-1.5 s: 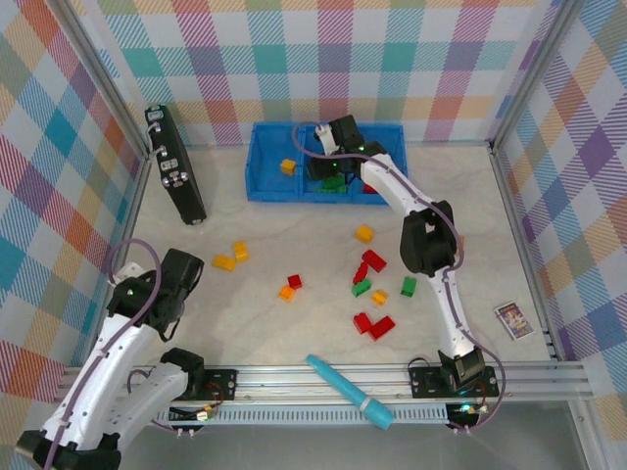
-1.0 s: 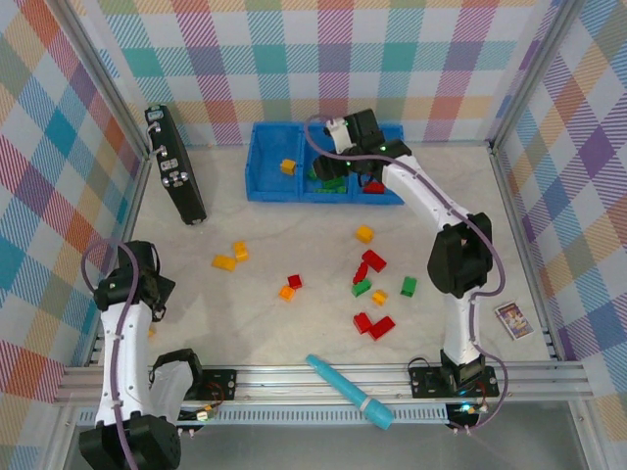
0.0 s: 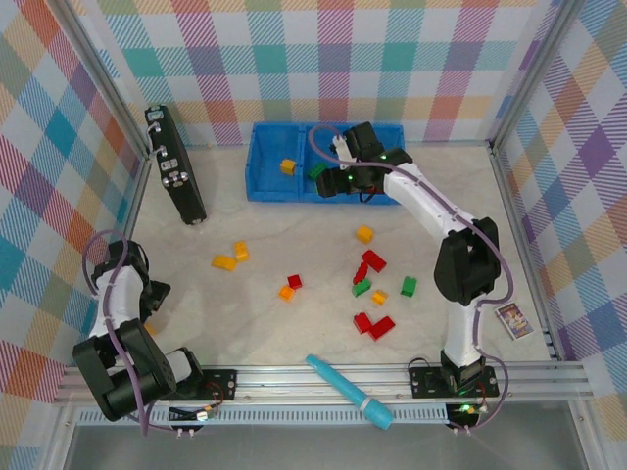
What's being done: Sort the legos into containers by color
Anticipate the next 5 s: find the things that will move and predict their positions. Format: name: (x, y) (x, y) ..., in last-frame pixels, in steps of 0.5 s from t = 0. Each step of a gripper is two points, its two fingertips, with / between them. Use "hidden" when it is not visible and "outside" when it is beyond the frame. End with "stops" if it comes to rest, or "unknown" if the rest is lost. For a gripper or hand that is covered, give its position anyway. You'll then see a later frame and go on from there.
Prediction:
yellow lego brick: (148, 330) hidden hidden hidden (150, 319) (158, 306) (190, 249) (235, 170) (258, 163) (273, 172) (277, 173)
robot's left gripper: (139, 334)/(157, 304) (117, 324)/(137, 298) (124, 331)/(143, 308) (129, 335)/(144, 317) (134, 336)/(145, 324) (146, 316)/(154, 308) (153, 258)/(160, 248) (217, 159)/(227, 152) (251, 148)/(260, 143) (264, 169)/(273, 164) (265, 171)/(280, 162)
robot's right gripper: (322, 188)/(345, 184) (315, 191)/(337, 188) (313, 186)/(335, 185) (313, 191)/(336, 190) (315, 191)/(337, 189) (318, 190)/(340, 188) (339, 194)/(365, 191) (358, 231)/(385, 229) (373, 274)/(400, 276) (367, 287)/(392, 288) (367, 295)/(391, 296)

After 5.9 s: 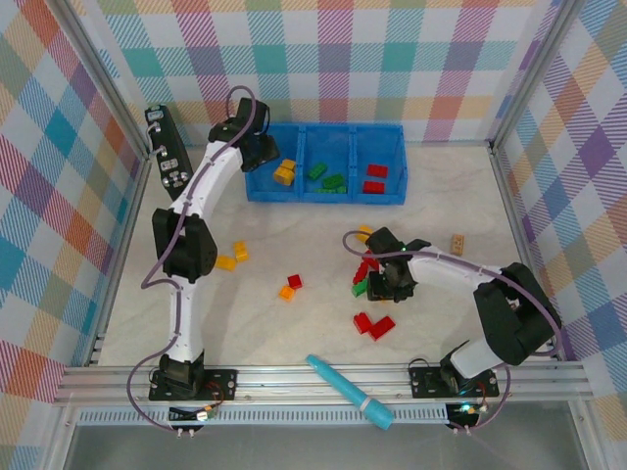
small yellow lego brick: (384, 297) hidden hidden hidden (269, 156) (265, 189) stops
long yellow lego brick: (223, 261) (223, 261) (223, 261) (223, 261) (223, 261) (223, 261) (223, 261) (223, 261) (233, 254) stops
robot's left gripper: (252, 161)/(269, 153) (211, 178)/(229, 169) (197, 214)/(216, 206) (193, 243)/(213, 235) (192, 263)/(212, 253) (194, 284)/(212, 270) (204, 280)/(218, 264) (210, 274)/(222, 257) (220, 264)/(231, 248) (218, 261)/(230, 246) (216, 257)/(233, 234)
robot's right gripper: (375, 296)/(388, 295) (358, 217)/(371, 217) (326, 135)/(341, 133) (285, 133)/(297, 130) (265, 159)/(277, 154) (262, 167)/(276, 160) (279, 157)/(298, 141) (312, 195)/(334, 179) (318, 205)/(340, 191) stops

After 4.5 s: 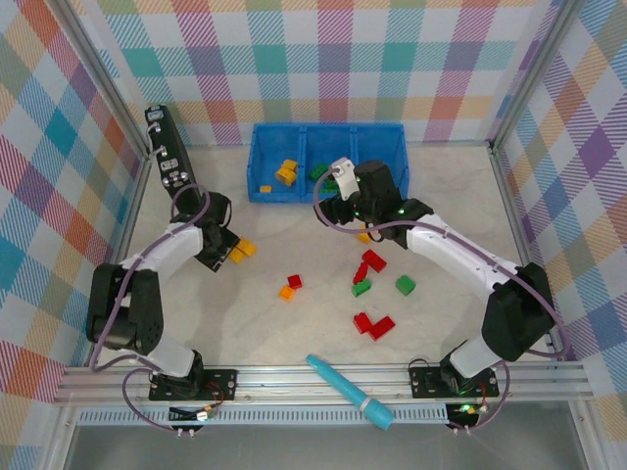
long yellow lego brick: (233, 254) (233, 254) (233, 254) (233, 257) (227, 267) (221, 277) (220, 279) (217, 285) (216, 290) (206, 278) (193, 263)
stepped yellow lego brick: (246, 247) (246, 247) (246, 247) (245, 249) (240, 259) (234, 269) (233, 271) stops
robot's left gripper: (218, 262)/(230, 247) (216, 256)/(233, 234) (220, 260)/(236, 239) (220, 264)/(235, 244) (211, 282)/(226, 262) (198, 293)/(218, 265) (198, 293)/(212, 268) (200, 295)/(210, 279) (201, 295)/(207, 284) (201, 292)/(206, 283) (180, 265)/(183, 256)
robot's right gripper: (318, 206)/(340, 191) (315, 208)/(337, 193) (313, 213)/(334, 199) (310, 213)/(331, 200) (308, 213)/(328, 199) (307, 215)/(327, 201) (306, 216)/(327, 202) (302, 217)/(322, 204) (270, 258)/(280, 231) (248, 289)/(254, 259) (227, 281)/(235, 253)

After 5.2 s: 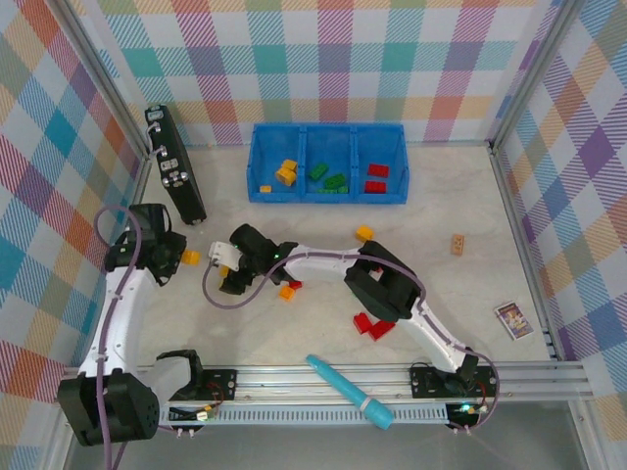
long yellow lego brick: (188, 257) (185, 240) (191, 231) (227, 207) (262, 184) hidden hidden hidden hidden hidden hidden
stepped yellow lego brick: (229, 273) (230, 274) (236, 273) (276, 246) (315, 219) (309, 201) (292, 185) (275, 169) (278, 174) (286, 185) (288, 187)
robot's left gripper: (172, 257)/(176, 248) (169, 241)/(172, 231) (175, 232)/(178, 222) (227, 178)/(231, 169) (271, 173)/(275, 166) (273, 171)/(281, 155) (225, 141)/(238, 118) (165, 206)/(195, 188) (204, 265)/(233, 254) (241, 292)/(270, 287) (253, 285)/(281, 284)
robot's right gripper: (223, 283)/(230, 257) (230, 279)/(234, 264) (239, 273)/(242, 265) (281, 221)/(287, 213) (321, 217)/(329, 210) (326, 218)/(333, 211) (313, 197)/(320, 190) (275, 163)/(281, 156) (262, 154)/(269, 148) (270, 160)/(279, 152) (267, 173)/(282, 156)

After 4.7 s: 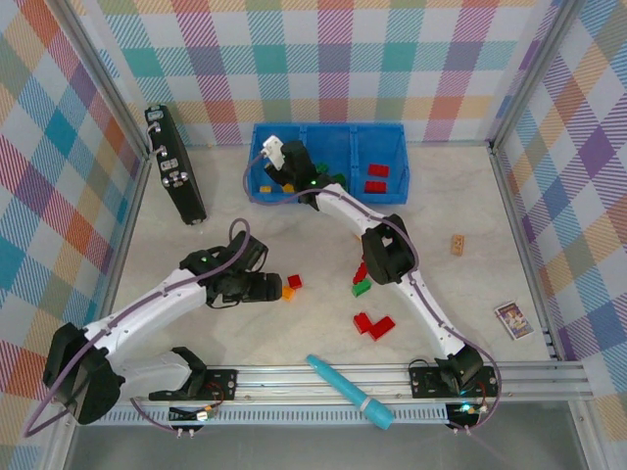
orange-yellow lego brick: (286, 293) hidden hidden hidden hidden hidden hidden hidden hidden (284, 179) (284, 179)
robot's left gripper: (245, 292)/(274, 291) (260, 286)/(288, 287) (273, 294)/(297, 300) (277, 294)/(296, 299) (285, 295)/(296, 298) (286, 281)/(296, 284) (291, 199)/(302, 200) (271, 175)/(281, 175) (263, 174)/(283, 172) (252, 170)/(275, 168) (224, 176)/(252, 176)
robot's right gripper: (270, 165)/(282, 153) (266, 169)/(281, 149) (307, 148)/(328, 124) (347, 192)/(369, 170) (368, 202)/(392, 184) (376, 224)/(401, 212) (368, 241)/(392, 228) (360, 244)/(382, 227) (358, 242)/(377, 226) (357, 238)/(369, 228) (362, 239)/(369, 234)

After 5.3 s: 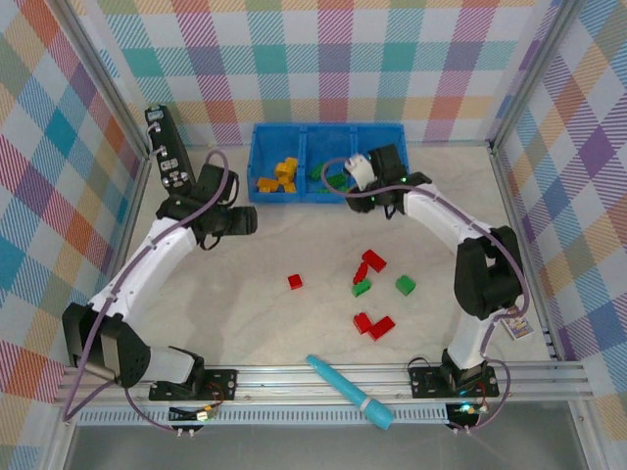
square yellow lego brick: hidden (290, 149) (270, 170) (273, 177) (276, 184) stops
small red lego brick: (295, 281) (295, 281) (295, 281) hidden hidden hidden hidden (392, 181) (385, 179) stops
robot's left gripper: (221, 222)/(248, 221) (229, 263)/(254, 258) (252, 274)/(275, 268) (279, 280)/(302, 274) (289, 288)/(304, 285) (312, 258)/(322, 257) (366, 191)/(375, 188) (378, 169)/(393, 159) (366, 165)/(384, 155) (269, 138)/(287, 124) (240, 159)/(257, 144)
robot's right gripper: (350, 200)/(358, 195) (287, 154)/(294, 148) (266, 172)/(275, 163) (274, 163)/(288, 147) (358, 142)/(380, 128) (391, 225)/(413, 216) (401, 256)/(424, 255) (396, 261)/(419, 260) (384, 264)/(408, 257) (372, 277)/(389, 260) (372, 272)/(385, 259)

